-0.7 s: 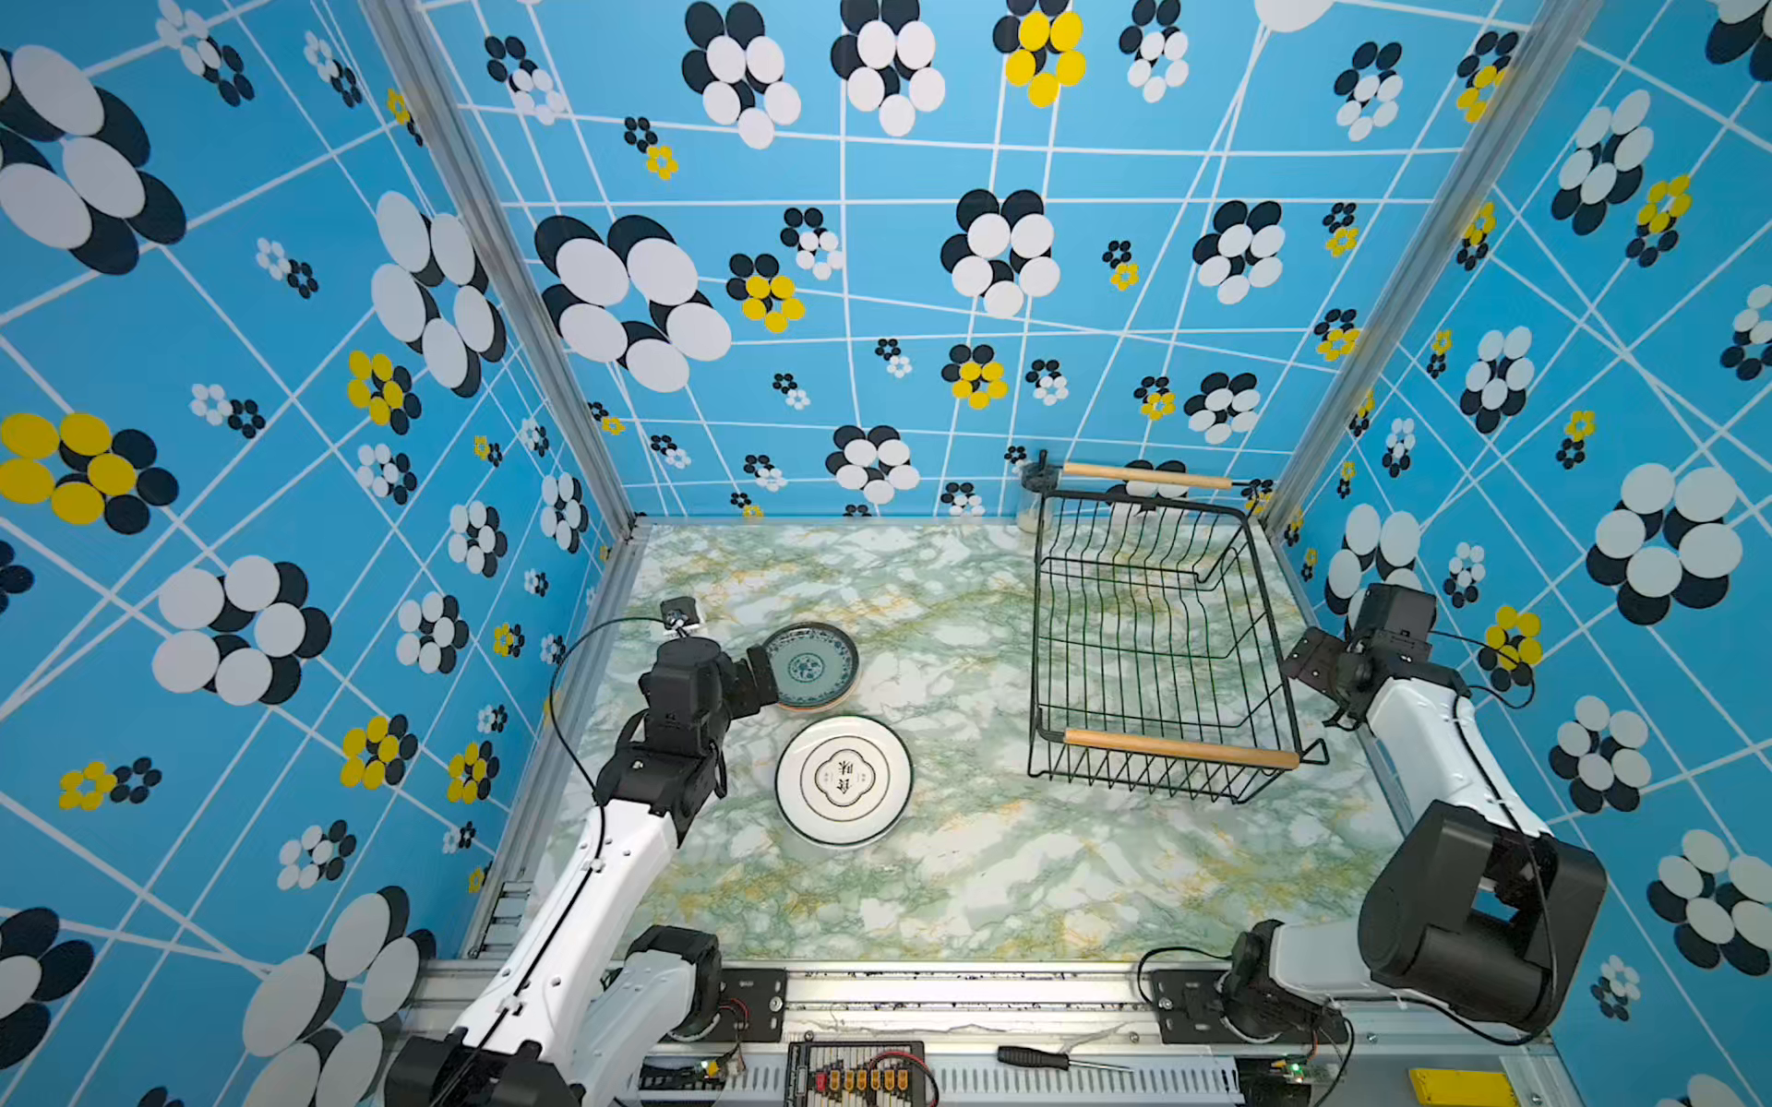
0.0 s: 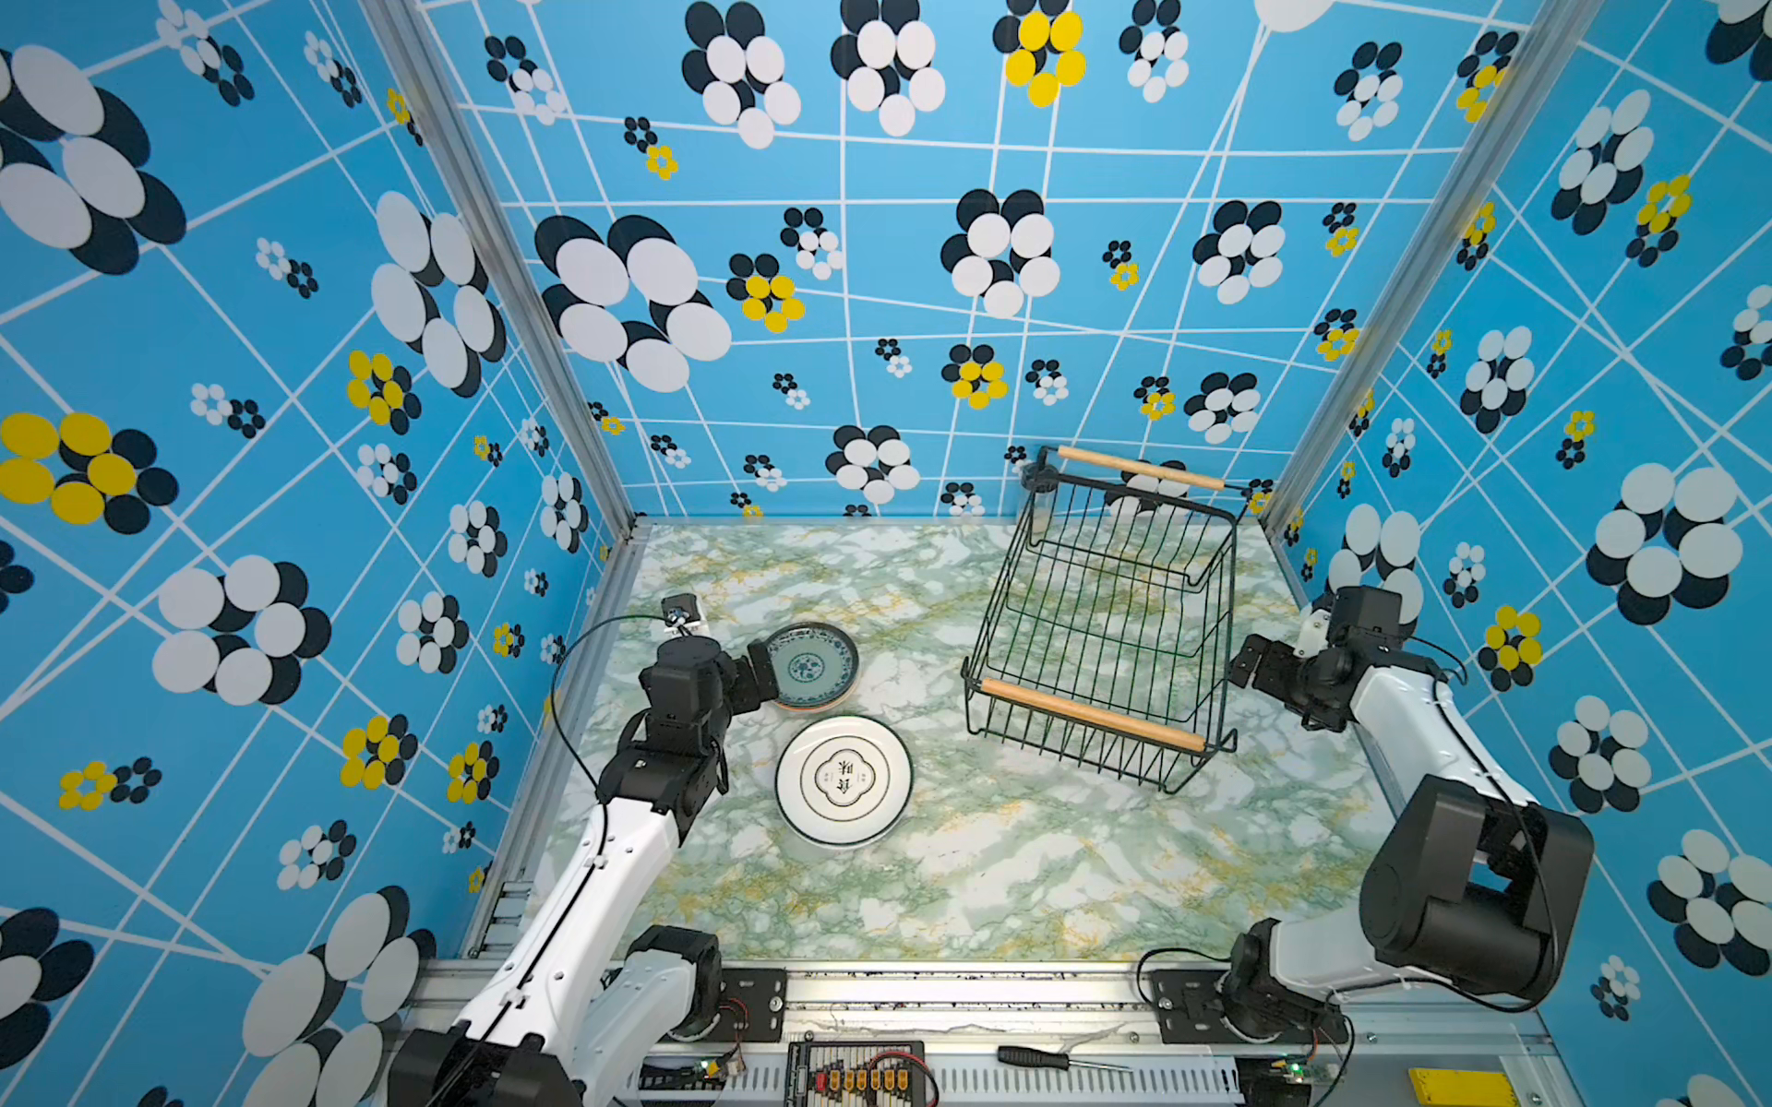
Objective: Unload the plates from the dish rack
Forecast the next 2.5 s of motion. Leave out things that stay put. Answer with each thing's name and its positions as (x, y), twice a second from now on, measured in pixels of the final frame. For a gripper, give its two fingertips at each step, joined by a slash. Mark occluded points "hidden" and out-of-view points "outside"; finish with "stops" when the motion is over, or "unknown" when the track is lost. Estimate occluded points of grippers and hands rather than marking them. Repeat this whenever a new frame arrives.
black wire dish rack: (1107, 625) (1094, 620) (1094, 620) (1094, 620) (1082, 615) (1074, 612)
robot's right gripper: (1230, 668)/(1294, 699) (1196, 681)/(1256, 707) (1212, 673)/(1276, 698) (1205, 666)/(1267, 691) (1184, 657)/(1249, 675) (1171, 662)/(1239, 676)

